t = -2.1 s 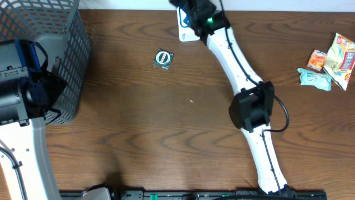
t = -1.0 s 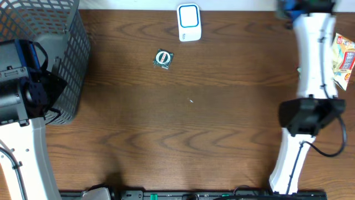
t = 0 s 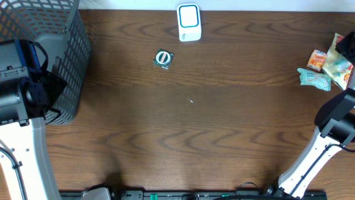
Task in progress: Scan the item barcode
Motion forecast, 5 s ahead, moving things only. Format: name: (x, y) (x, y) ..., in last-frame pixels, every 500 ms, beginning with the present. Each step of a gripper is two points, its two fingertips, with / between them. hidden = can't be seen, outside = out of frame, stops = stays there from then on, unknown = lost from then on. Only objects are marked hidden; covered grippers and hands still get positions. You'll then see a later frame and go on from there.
dark green square packet with round white label: (163, 58) (163, 58) (163, 58) (163, 58) (163, 58) hidden hidden hidden (194, 93) (196, 97) (196, 97)
robot's right gripper: (345, 51)/outside (306, 33)/(322, 46) (225, 20)/(239, 25) (149, 33)/(172, 28) (146, 54)/(166, 49) (152, 57)/(173, 56) (158, 62)/(174, 62) (173, 79)/(185, 75) (187, 97)/(205, 84) (181, 104)/(189, 99) (181, 109)/(181, 109)

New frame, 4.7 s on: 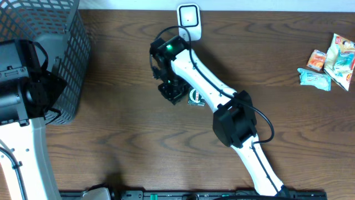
dark green square packet with round white label: (196, 97) (196, 97) (196, 97) (197, 97) (207, 97) (214, 88) (216, 85) (216, 85) (213, 82) (206, 80) (199, 80)
robot's right gripper: (174, 104)/(176, 103) (194, 112)/(194, 112) (203, 110)/(203, 110) (182, 107)/(182, 107) (197, 105)/(197, 105) (226, 94)/(226, 94) (229, 87)/(230, 87) (231, 93)/(232, 93) (226, 88)/(226, 88) (209, 77)/(209, 77) (201, 75)/(212, 77)

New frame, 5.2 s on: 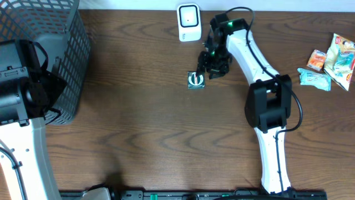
dark green square packet with round white label: (196, 80) (196, 80) (195, 81) (190, 86) (188, 90) (196, 91) (203, 91) stops
robot's right gripper: (196, 75)/(207, 78) (182, 80)/(203, 79) (188, 83)/(201, 82) (183, 86)/(193, 85) (184, 94)/(188, 89) (195, 95)/(200, 87) (200, 95)/(207, 87) (199, 97)/(212, 85) (205, 100)/(214, 88) (197, 93)/(220, 87) (195, 80)/(215, 88)

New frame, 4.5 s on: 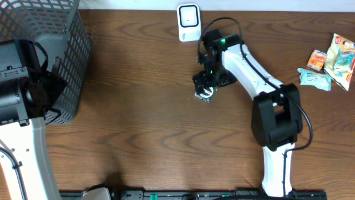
dark green square packet with round white label: (206, 92) (205, 92) (204, 92) (204, 93) (202, 96) (195, 87) (187, 79) (185, 77) (184, 70) (183, 43) (179, 39)
robot's right gripper: (197, 93)/(220, 87) (195, 80)/(215, 88) (198, 89)/(215, 98) (201, 93)/(214, 99) (195, 92)/(207, 99) (181, 76)/(187, 88) (182, 71)/(186, 85) (181, 71)/(186, 85) (180, 68)/(186, 79) (176, 43)/(184, 51) (190, 3)/(204, 10)

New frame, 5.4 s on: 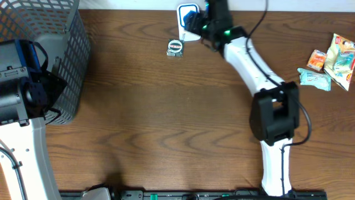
dark green square packet with round white label: (175, 48) (175, 48) (175, 48) hidden hidden hidden (190, 76) (191, 75) (191, 76) (191, 77) (189, 63)
robot's right gripper: (181, 21)/(196, 26) (169, 36)/(186, 39) (166, 23)/(190, 27) (162, 46)/(183, 47) (162, 44)/(182, 46) (171, 51)/(183, 51) (183, 80)/(199, 78) (180, 81)/(198, 78) (182, 76)/(198, 72) (185, 78)/(196, 75) (181, 59)/(194, 56)

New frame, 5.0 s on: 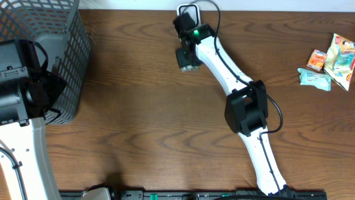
dark green square packet with round white label: (189, 63) hidden hidden hidden hidden (317, 54) hidden hidden (317, 54) stops
robot's right gripper: (181, 59)/(194, 56) (179, 7)/(193, 5) (179, 1)/outside (200, 7)/(213, 5) (300, 13)/(317, 14) (325, 37)/(350, 43) (304, 45)/(333, 57) (272, 64)/(309, 70) (251, 128)/(287, 124) (251, 131)/(286, 127) (250, 123)/(284, 118)

